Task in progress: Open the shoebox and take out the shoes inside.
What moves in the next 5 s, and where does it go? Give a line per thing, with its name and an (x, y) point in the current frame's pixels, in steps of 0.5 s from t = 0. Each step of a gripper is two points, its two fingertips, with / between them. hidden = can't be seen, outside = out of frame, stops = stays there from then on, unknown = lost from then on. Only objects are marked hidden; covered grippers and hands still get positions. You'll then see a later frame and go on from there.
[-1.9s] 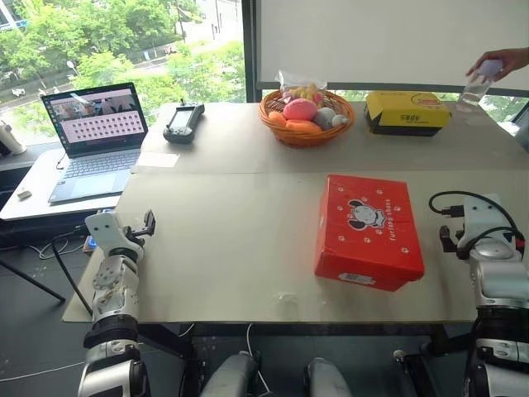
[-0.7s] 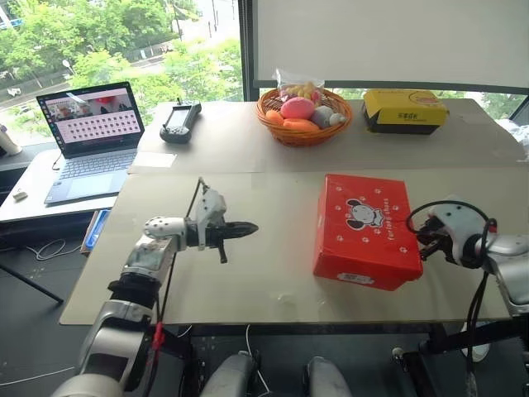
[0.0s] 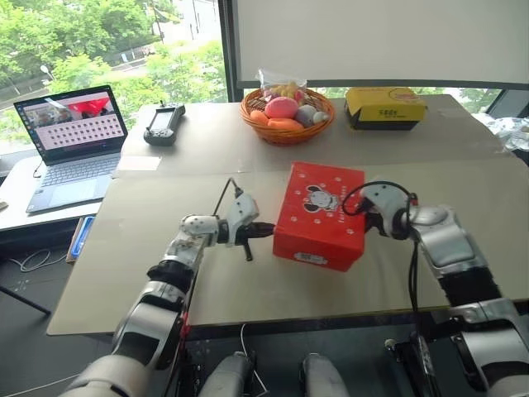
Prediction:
red shoebox: (320, 216) (298, 214) (298, 214) (299, 208) (300, 202) (290, 198) (270, 212) (266, 215) stops
left gripper: (277, 230)/(274, 226) (260, 240)/(256, 237) (222, 232)/(217, 230) (226, 252)/(222, 249) (231, 271)/(227, 268) (234, 283)/(230, 280) (235, 272)/(231, 268) (209, 219)/(206, 215) (210, 210)/(207, 207) (220, 215)/(217, 211) (224, 215)/(221, 212)
right gripper: (353, 213)/(357, 208) (333, 204)/(337, 200) (350, 222)/(355, 218) (343, 207)/(347, 203) (336, 193)/(339, 187) (288, 150)/(293, 144) (299, 152)/(308, 147) (296, 186)/(307, 175) (291, 202)/(304, 189) (290, 213)/(303, 199) (291, 217)/(302, 204)

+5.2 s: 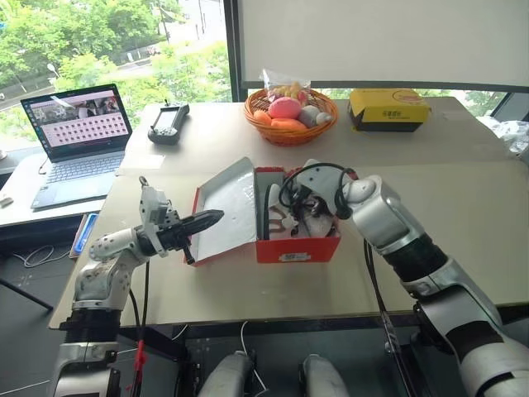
small white shoe: (312, 209) (305, 207) (299, 195) (346, 168) (396, 156) (404, 175) (412, 193) stops
left gripper: (224, 214)/(221, 211) (224, 213)/(221, 210) (224, 213)/(221, 210) (224, 213)/(221, 210) (225, 211)/(222, 208) (228, 207)/(224, 204) (230, 203)/(227, 200) (239, 209)/(236, 206) (250, 222)/(247, 218) (252, 226)/(248, 223) (245, 209)/(242, 206)
right gripper: (293, 217)/(302, 205) (289, 212)/(295, 204) (289, 187)/(294, 181) (345, 161)/(349, 156) (401, 151)/(406, 146) (410, 162)/(415, 157) (419, 173)/(425, 168) (379, 173)/(396, 160) (322, 176)/(343, 158) (282, 206)/(303, 192) (266, 218)/(287, 204)

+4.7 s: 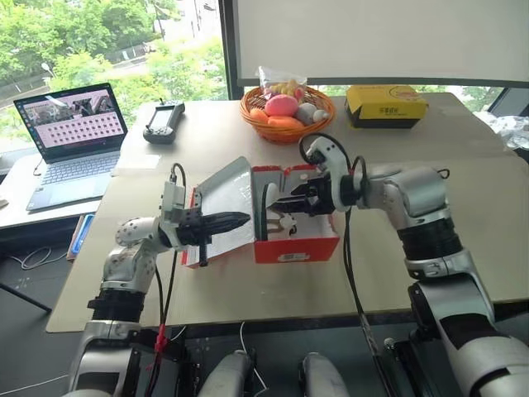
small white shoe: (278, 216) (278, 216) (271, 214) (272, 199) (292, 143) (359, 119) (446, 148) (476, 193) (470, 209) (460, 208) (451, 210)
left gripper: (250, 218)/(247, 214) (242, 203)/(238, 200) (239, 208)/(235, 204) (236, 210)/(233, 206) (236, 210)/(233, 207) (239, 209)/(236, 206) (241, 209)/(237, 206) (241, 213)/(237, 209) (240, 216)/(236, 212) (236, 213)/(232, 209) (223, 199)/(219, 196)
right gripper: (268, 208)/(291, 193) (265, 225)/(285, 212) (262, 223)/(273, 215) (264, 207)/(268, 201) (287, 153)/(290, 145) (351, 131)/(355, 123) (433, 156)/(437, 150) (459, 198)/(465, 192) (453, 211)/(464, 201) (430, 187)/(452, 175) (373, 169)/(401, 160)

